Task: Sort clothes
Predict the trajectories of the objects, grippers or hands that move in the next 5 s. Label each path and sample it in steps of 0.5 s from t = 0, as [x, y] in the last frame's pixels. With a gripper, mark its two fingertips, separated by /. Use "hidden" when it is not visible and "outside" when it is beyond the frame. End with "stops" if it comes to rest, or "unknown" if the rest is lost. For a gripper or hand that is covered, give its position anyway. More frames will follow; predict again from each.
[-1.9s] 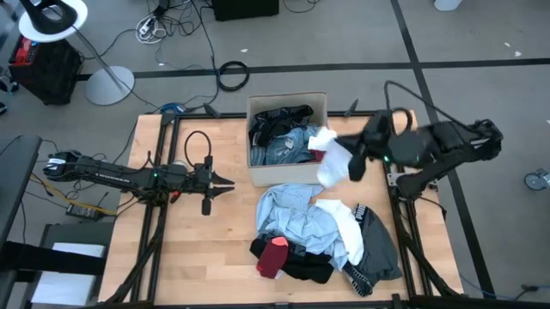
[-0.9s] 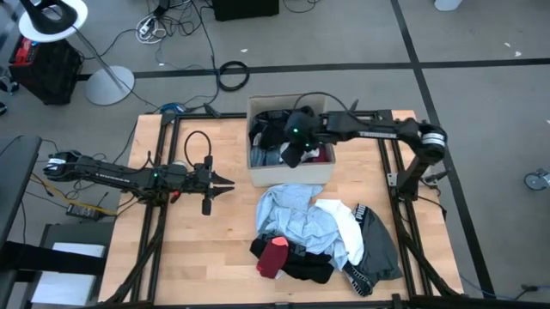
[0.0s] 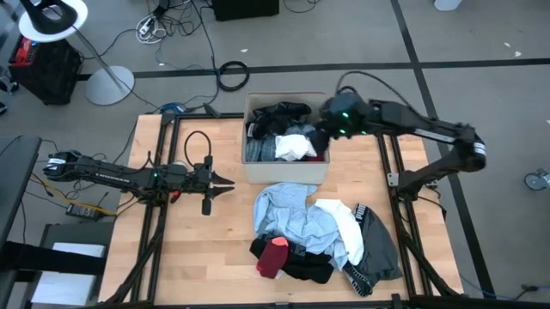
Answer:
robot's left gripper: [235, 183]/[234, 188] [235, 183]/[234, 188] [235, 183]/[234, 188] [235, 182]/[235, 186] [235, 180]/[235, 184] [236, 187]/[235, 191] [251, 214]/[251, 219] [271, 237]/[270, 241] [277, 248]/[277, 249] [276, 231]/[276, 231] [275, 233]/[274, 240]
robot's right gripper: [306, 136]/[313, 128] [326, 187]/[331, 175] [297, 227]/[297, 214] [290, 232]/[289, 221] [304, 215]/[306, 205] [318, 210]/[322, 202] [323, 210]/[328, 202] [325, 213]/[330, 205] stops

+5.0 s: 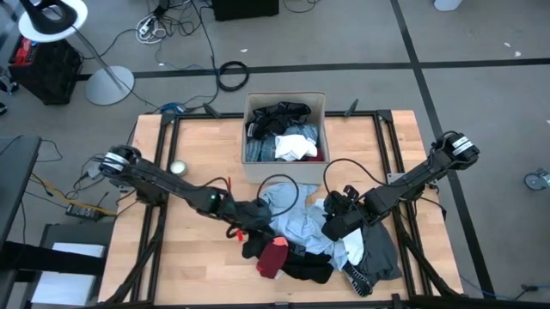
red sock with pink toe: [272, 257] [272, 263] [277, 257] [279, 235] [281, 231] [274, 185] [268, 140] [266, 138] [266, 147] stops
robot's left gripper: [275, 233]/[274, 240] [274, 242]/[273, 248] [281, 242]/[281, 242] [280, 216]/[280, 217] [281, 215]/[280, 217] [282, 196]/[282, 196] [262, 126]/[262, 126] [258, 128]/[261, 133] [255, 167]/[256, 173] [263, 207]/[263, 213] [269, 212]/[270, 219]
robot's right gripper: [324, 216]/[328, 208] [324, 216]/[328, 208] [324, 216]/[328, 208] [323, 216]/[327, 208] [321, 217]/[325, 209] [321, 217]/[325, 209] [321, 217]/[325, 209] [321, 217]/[325, 209] [322, 217]/[326, 208] [335, 216]/[341, 211] [343, 215]/[343, 214]

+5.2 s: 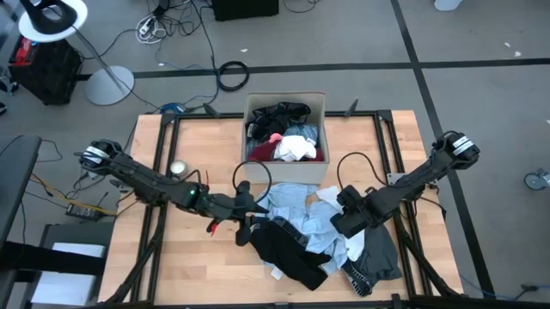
white sock: [345, 219] [334, 204] [326, 196] [319, 196] [313, 198] stops
robot's right gripper: [346, 209]/[347, 209] [340, 189]/[341, 189] [331, 188]/[332, 186] [325, 189]/[327, 187] [323, 184]/[324, 183] [317, 185]/[318, 184] [324, 203]/[328, 199] [322, 197]/[322, 196] [329, 200]/[332, 197] [334, 206]/[339, 203] [336, 204]/[336, 204]

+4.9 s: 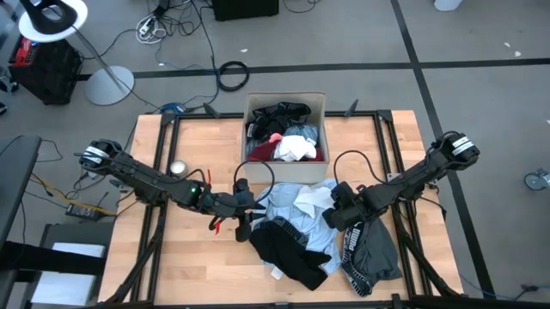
white sock: [315, 200] [315, 200] [313, 190] [289, 138] [290, 140] [290, 139] [294, 140] stops
robot's left gripper: [266, 208]/[267, 215] [266, 208]/[267, 215] [266, 204]/[267, 210] [260, 208]/[261, 213] [260, 209]/[261, 214] [260, 210]/[261, 215] [260, 210]/[261, 215] [263, 215]/[263, 220] [265, 220]/[265, 226] [275, 223]/[276, 227] [289, 231]/[289, 231]
robot's right gripper: [335, 205]/[335, 205] [336, 200]/[336, 200] [316, 175]/[316, 175] [305, 108]/[305, 108] [294, 115]/[294, 115] [287, 139]/[293, 134] [292, 136]/[300, 129] [307, 136]/[315, 126] [324, 166]/[333, 155] [333, 204]/[342, 195] [332, 206]/[340, 198]

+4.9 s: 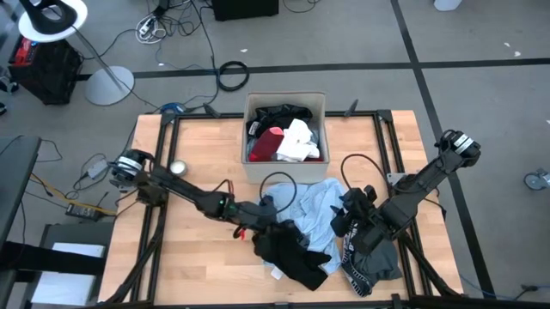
black boxer briefs: [291, 253] [296, 234] [294, 206] [285, 162] [275, 118] [275, 130] [275, 137] [277, 132] [273, 134] stops
robot's left gripper: [287, 231]/[287, 231] [300, 219]/[300, 219] [301, 151]/[301, 151] [283, 67]/[283, 67] [280, 65]/[280, 65] [292, 131]/[292, 131] [286, 142]/[288, 144] [285, 128]/[289, 130] [280, 140]/[284, 143] stops

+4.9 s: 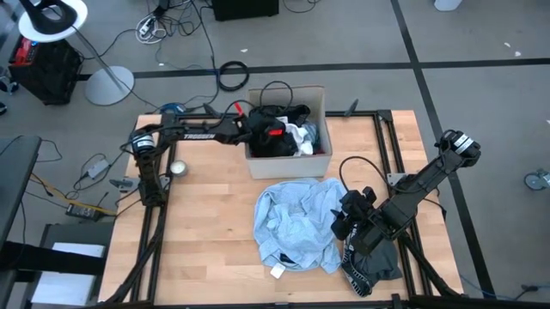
light blue shirt: [298, 225] [298, 225] [298, 225] [298, 225] [298, 225] [298, 225] [293, 225] [280, 223] [269, 169] [278, 112] [285, 110]
robot's left gripper: [282, 142]/[285, 145] [281, 133]/[283, 137] [274, 126]/[277, 131] [258, 143]/[259, 149] [246, 175]/[247, 182] [235, 209]/[236, 215] [236, 219]/[237, 224] [232, 210]/[234, 214] stops
robot's right gripper: [332, 210]/[340, 201] [332, 214]/[340, 205] [330, 225]/[337, 216] [321, 233]/[328, 225] [311, 226]/[317, 217] [303, 221]/[306, 209] [298, 232]/[300, 223] [280, 203]/[280, 203] [266, 136]/[266, 136] [293, 29]/[293, 29] [271, 68]/[272, 68]

